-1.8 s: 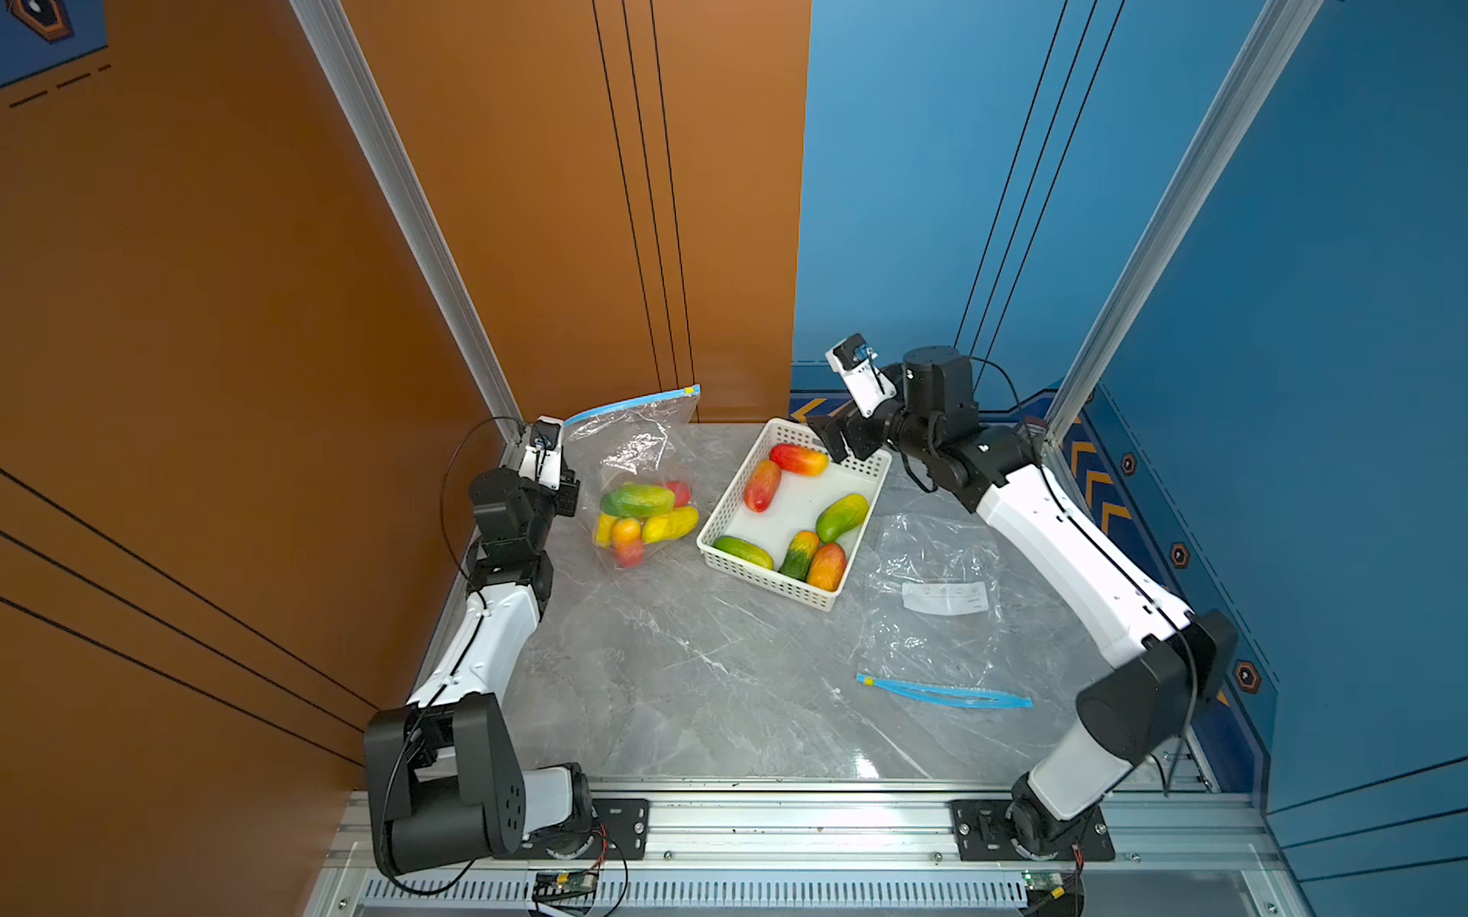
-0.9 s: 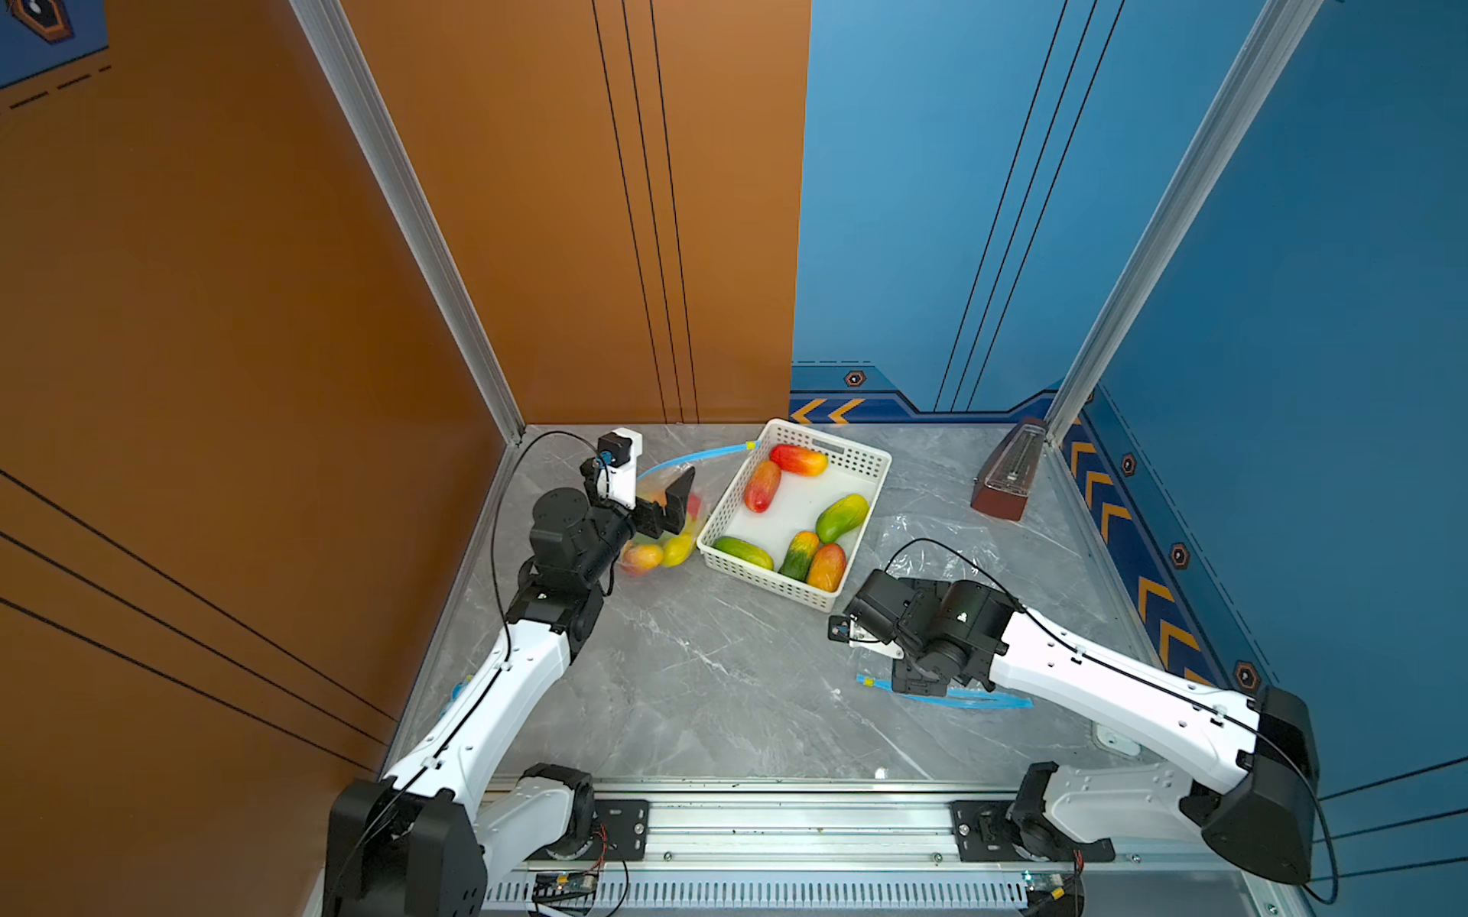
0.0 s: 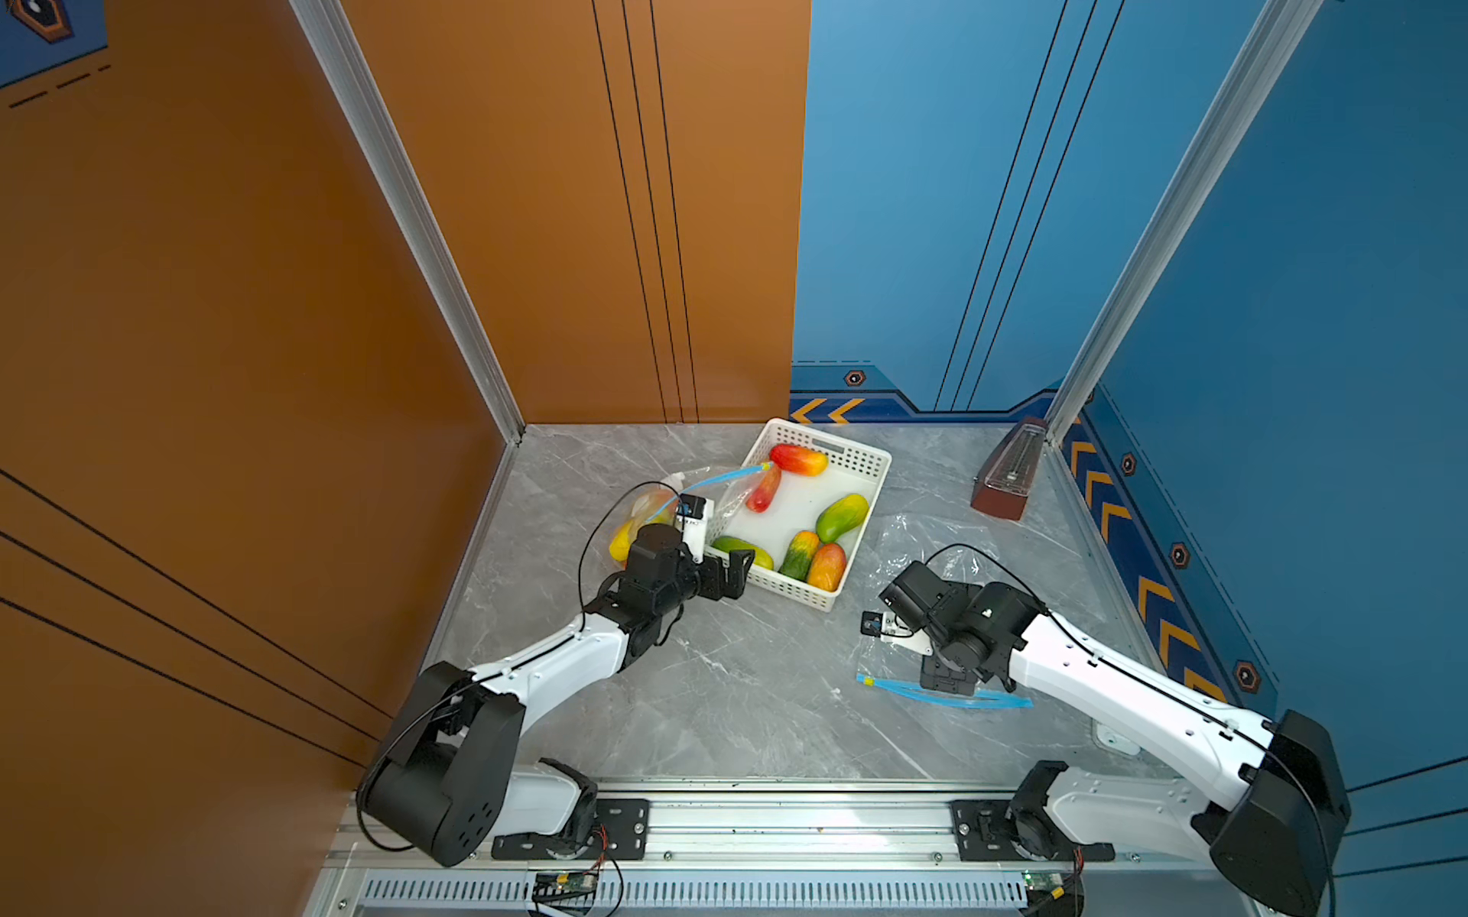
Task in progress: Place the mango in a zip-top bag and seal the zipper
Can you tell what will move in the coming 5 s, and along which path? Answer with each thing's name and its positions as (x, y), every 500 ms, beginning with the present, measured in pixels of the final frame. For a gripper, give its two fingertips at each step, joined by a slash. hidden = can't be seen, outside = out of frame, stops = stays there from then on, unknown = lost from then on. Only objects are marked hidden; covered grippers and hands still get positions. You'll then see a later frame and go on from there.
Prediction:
zip-top bag of assorted fruit: (674, 514) (612, 481) (606, 481) (599, 480) stops
clear zip-top bag with white label: (936, 610) (936, 610) (936, 598) (936, 587) (936, 575) (936, 571) (934, 565) (925, 520) (896, 481) (820, 448) (712, 426)
green and orange mango: (798, 555) (752, 543) (746, 543) (740, 542) stops
green and yellow mango: (743, 552) (713, 536) (707, 534) (701, 532) stops
green mango: (842, 516) (814, 520) (810, 521) stops
orange mango: (826, 566) (780, 564) (774, 563) (768, 562) stops
robot's left gripper: (703, 542)/(752, 554) (638, 512)/(683, 503) (635, 478)/(681, 468) (676, 486)/(718, 484) (671, 487)/(715, 491) (671, 489)/(715, 495) (670, 492)/(715, 500) (668, 490)/(714, 498) (745, 482)/(787, 491) (722, 432)/(757, 428) (644, 447)/(676, 443)
robot's right gripper: (943, 667)/(949, 601) (943, 672)/(948, 606) (944, 704)/(939, 637) (948, 699)/(939, 642) (942, 641)/(942, 640) (944, 661)/(944, 618) (942, 637)/(942, 605) (922, 568)/(923, 567) (872, 490)/(873, 490) (847, 403)/(848, 403) (695, 415)/(696, 415)

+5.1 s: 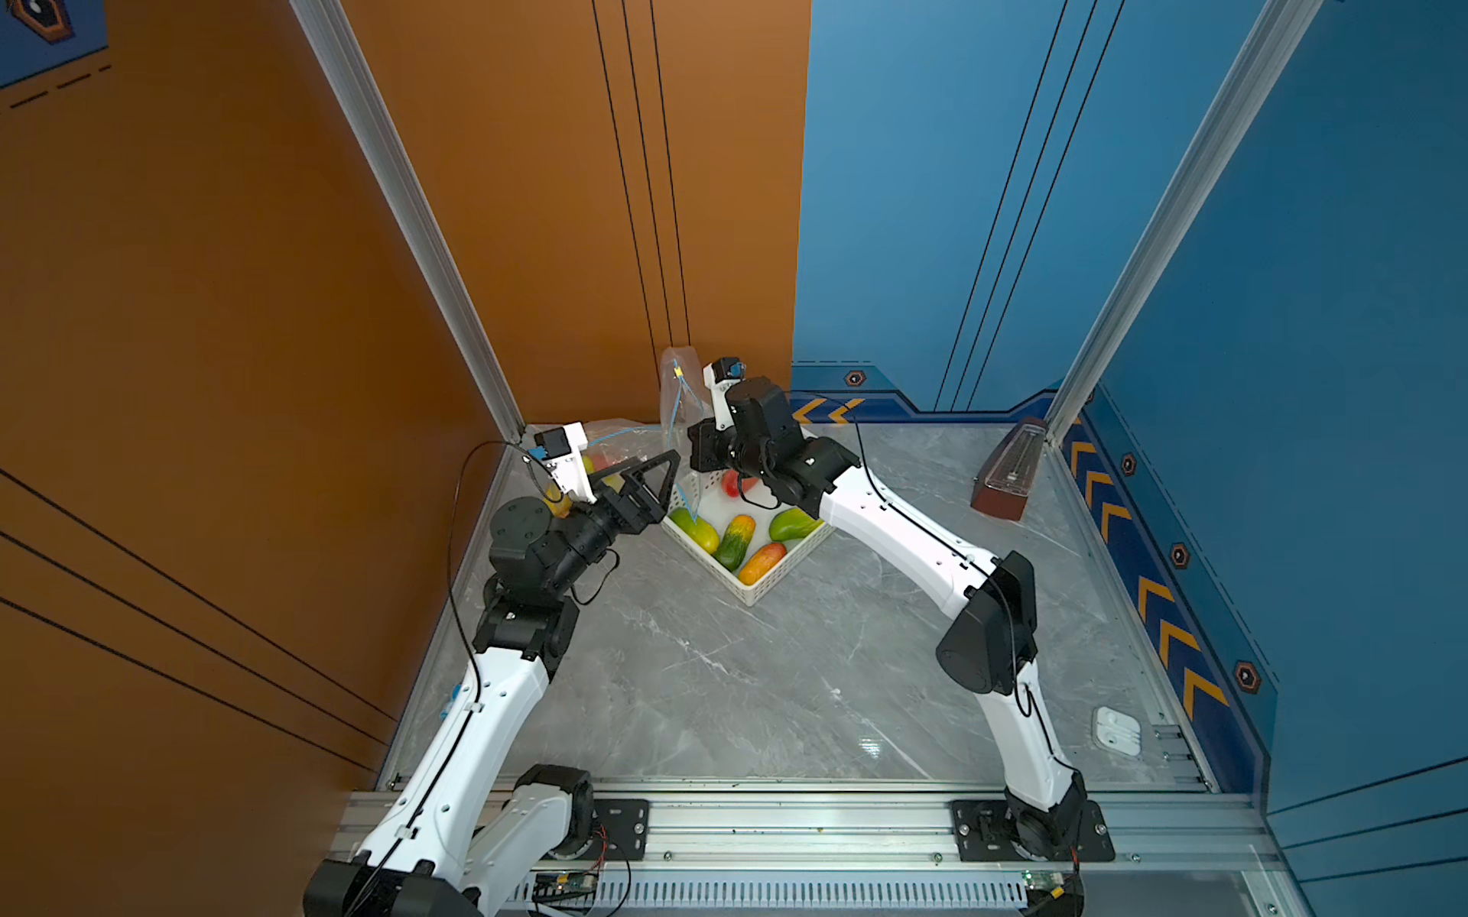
clear zip-top bag with white label: (690, 422) (681, 422) (672, 424) (670, 437) (668, 436) (676, 446) (696, 454) (697, 452) (689, 441) (666, 436) (668, 439)
green and orange mango: (734, 541) (734, 541) (734, 541) (734, 541) (732, 541) (727, 541) (731, 538) (734, 506) (694, 416) (671, 434) (677, 452)
robot's left gripper: (641, 461)/(677, 456) (632, 480)/(671, 478) (642, 457)/(646, 456) (636, 461)/(637, 461) (624, 461)/(625, 461) (636, 457)/(637, 458) (645, 470)/(646, 470) (643, 463)/(644, 463) (643, 440)/(644, 439) (648, 444)/(649, 444) (609, 432)/(610, 431)
robot's right gripper: (689, 430)/(690, 430) (669, 435)/(670, 435) (669, 444)/(670, 443) (687, 458)/(717, 453) (740, 459)/(772, 464) (712, 535)/(745, 537) (716, 531)/(743, 534) (740, 481)/(759, 481) (660, 414)/(677, 401) (651, 419)/(669, 409) (643, 434)/(674, 415)

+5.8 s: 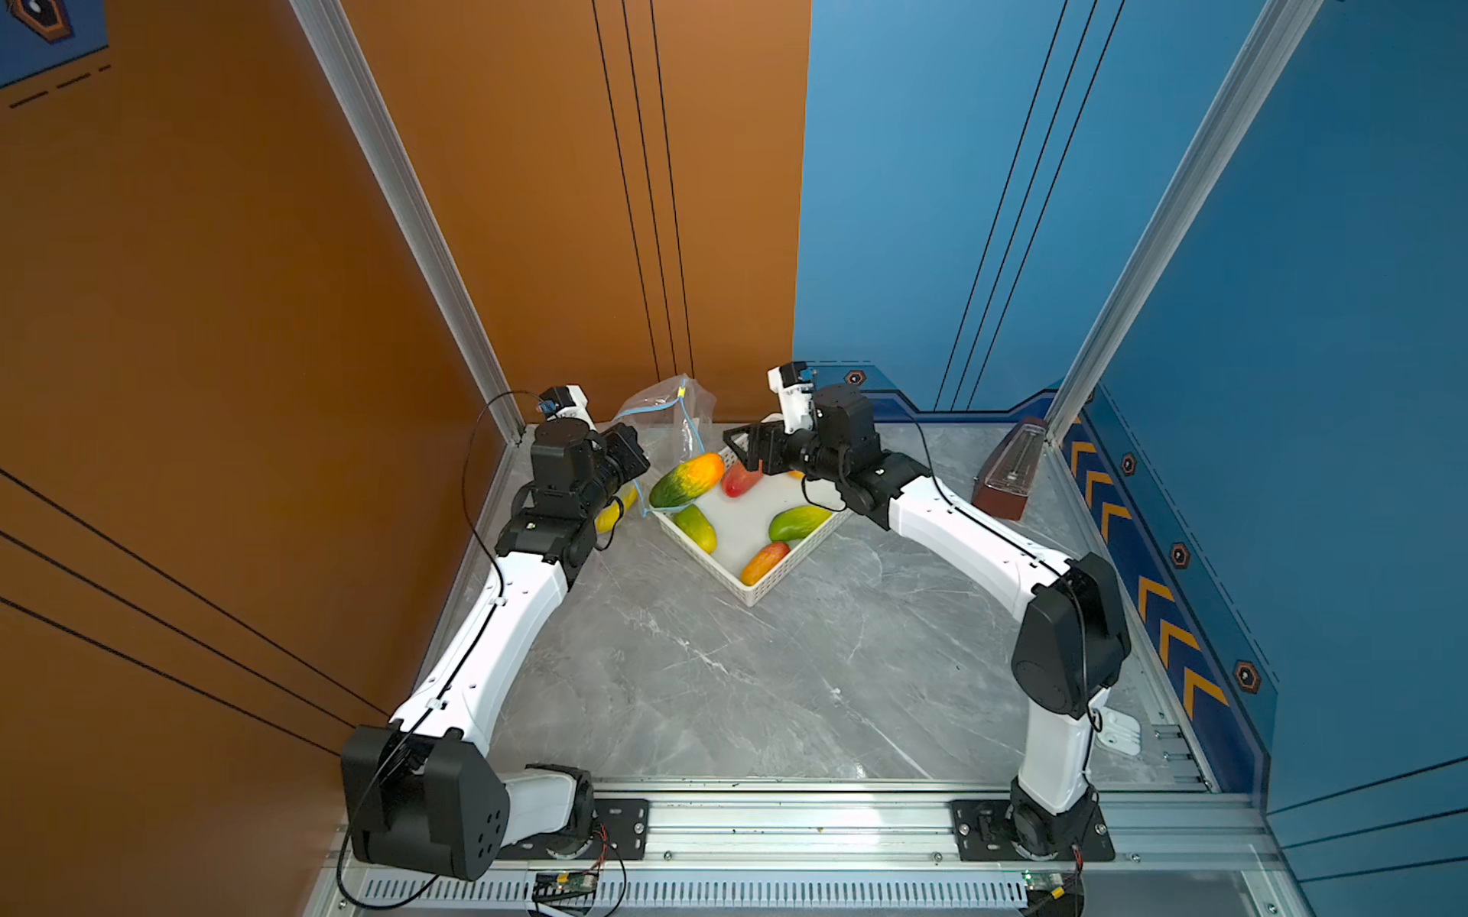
green and orange mango: (686, 479) (684, 471) (682, 464) (673, 446) (662, 444) (651, 478) (639, 487) (635, 490) (634, 492) (642, 492) (649, 488)
green and yellow mango: (695, 527) (695, 527) (695, 527) (695, 527) (695, 527) (695, 527) (695, 527) (695, 526) (709, 518) (690, 464) (665, 444)
robot's left gripper: (632, 431)/(633, 430) (645, 407)/(645, 406) (652, 395)/(653, 395) (649, 403)/(650, 403) (648, 396)/(649, 396) (604, 420)/(605, 420) (600, 413)/(601, 412) (610, 418)/(611, 418) (614, 418)/(615, 417) (627, 417)/(628, 416) (637, 425)/(638, 425)
robot's right gripper: (723, 437)/(755, 432) (707, 466)/(734, 458) (690, 472)/(713, 465) (665, 458)/(688, 447) (666, 430)/(705, 418) (704, 442)/(740, 436) (709, 506)/(743, 497) (678, 525)/(711, 514) (698, 535)/(714, 529) (705, 437)/(725, 432) (649, 454)/(666, 450)

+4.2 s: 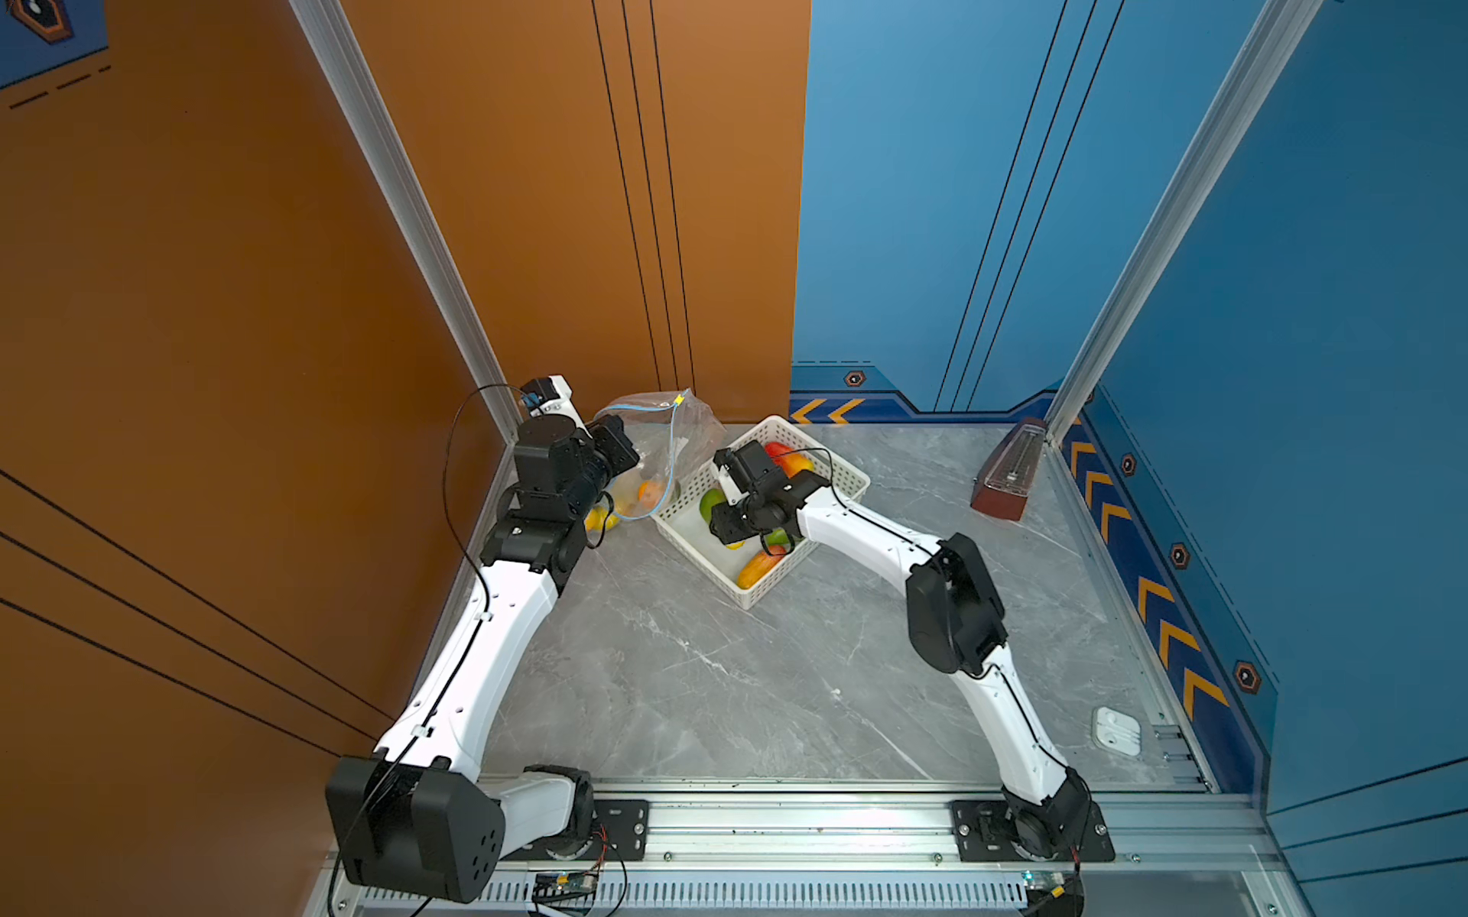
green and yellow mango: (718, 514) (672, 431) (662, 453) (655, 472) (649, 486) (635, 487) (635, 489) (636, 491) (638, 493) (639, 495) hidden
red-orange mango: hidden hidden hidden hidden (741, 475) (741, 475) (741, 475) (730, 475) (704, 470) (678, 465) (671, 471)
robot's right gripper: (713, 527)/(732, 520) (660, 445)/(677, 438) (648, 460)/(668, 455) (646, 464)/(692, 449) (741, 420)/(791, 408) (727, 486)/(771, 489) (726, 464)/(765, 472) (727, 473)/(754, 481) (725, 454)/(748, 457) (656, 468)/(674, 460) (654, 456)/(677, 451)

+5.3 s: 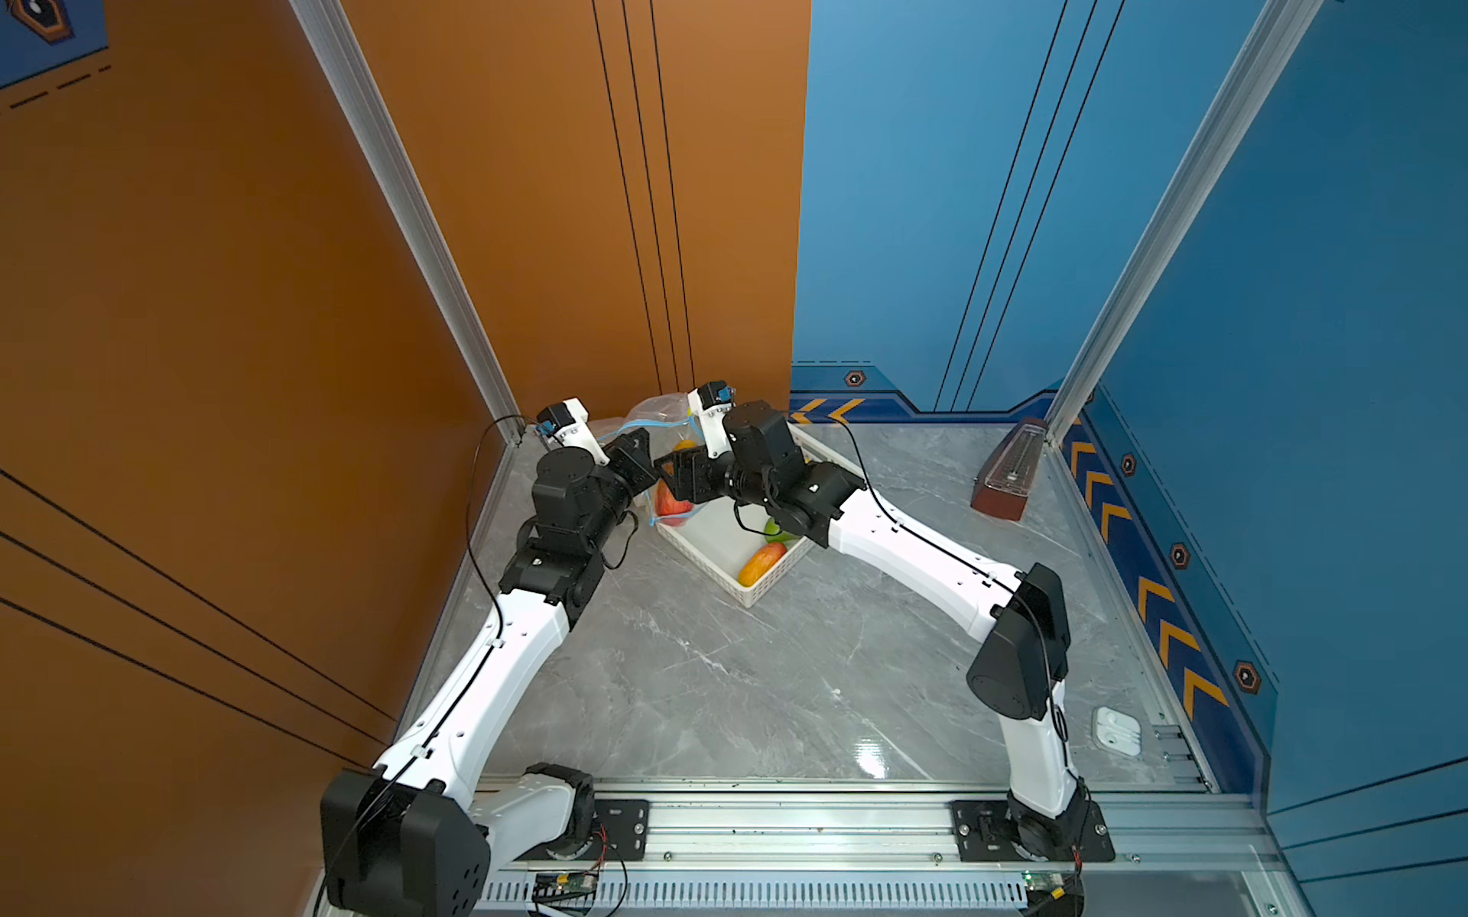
green and yellow mango: hidden hidden (674, 470) (672, 478) (667, 488) (661, 489) (653, 487) (646, 484) (645, 485) stops
red-orange mango: (674, 479) (681, 481) (678, 463) (686, 477) (689, 492) (680, 494) (671, 497) (662, 499) stops
red and yellow mango: hidden hidden hidden hidden (787, 461) (778, 464) (764, 469) (751, 474) (749, 475) (743, 431) (703, 418)
robot's left gripper: (645, 432)/(646, 431) (653, 427)/(654, 427) (652, 404)/(652, 404) (654, 405)/(654, 404) (637, 408)/(637, 407) (607, 403)/(608, 402) (607, 403)/(608, 403) (608, 405)/(608, 404) (609, 407)/(609, 406) (609, 410)/(610, 410) (625, 418)/(625, 418)
robot's right gripper: (658, 463)/(693, 456) (684, 454)/(709, 448) (678, 455)/(701, 444) (662, 430)/(707, 408) (780, 384)/(814, 382) (755, 442)/(799, 437) (780, 471)/(821, 461) (749, 462)/(789, 467) (730, 469)/(762, 478) (734, 450)/(752, 455) (688, 390)/(704, 382)

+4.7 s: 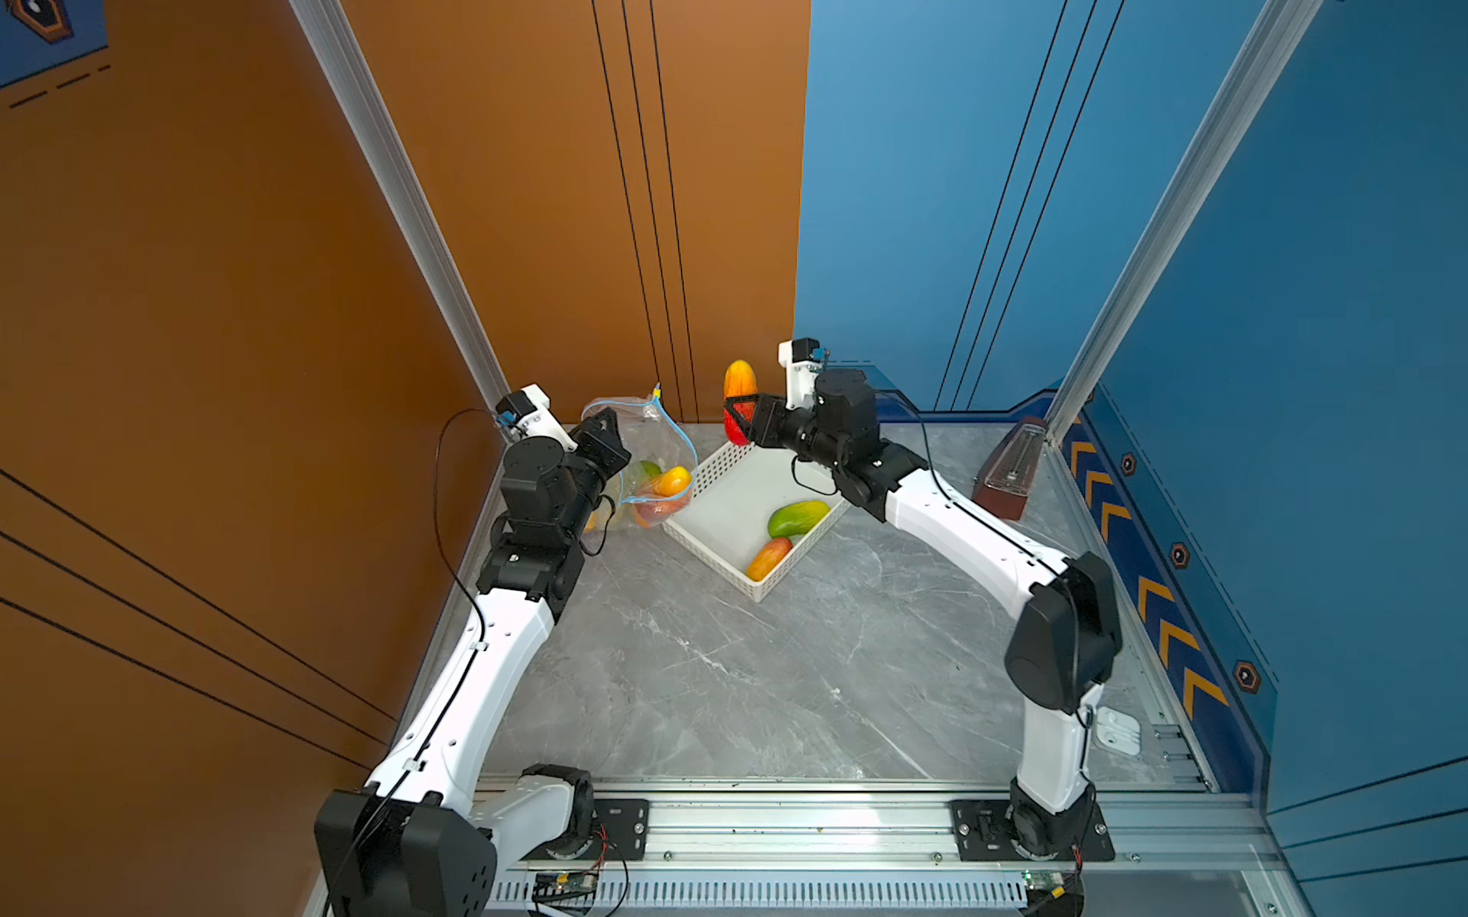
clear zip-top bag with white label: (642, 461) (648, 470) (647, 477) (643, 484) (644, 496) stops
green and orange mango: (665, 481) (671, 489) (670, 496) (666, 502) (668, 510) stops
green and yellow mango: (645, 488) (645, 502) (645, 509) (645, 516) (645, 539) stops
red-orange mango: (658, 504) (664, 514) (662, 520) (658, 525) (664, 536) stops
red and yellow mango: (739, 401) (679, 430) (664, 449) (660, 466) (638, 511) (618, 538) stops
green mango: (798, 518) (798, 518) (798, 518) (798, 518) (798, 518) (798, 518) (798, 516) (798, 508) (789, 488) hidden (766, 456)
robot's left gripper: (612, 412)/(612, 412) (628, 420)/(628, 419) (623, 419)/(623, 419) (623, 424)/(623, 423) (629, 447)/(629, 447) (626, 447)/(626, 446) stops
robot's right gripper: (728, 404)/(746, 407) (660, 425)/(676, 416) (643, 453)/(673, 435) (646, 447)/(663, 435) (633, 489)/(668, 461) (728, 421)/(771, 411) (758, 510)/(797, 513) (769, 496)/(809, 505) (752, 483)/(792, 485) (751, 475)/(796, 480) (756, 465)/(795, 486)

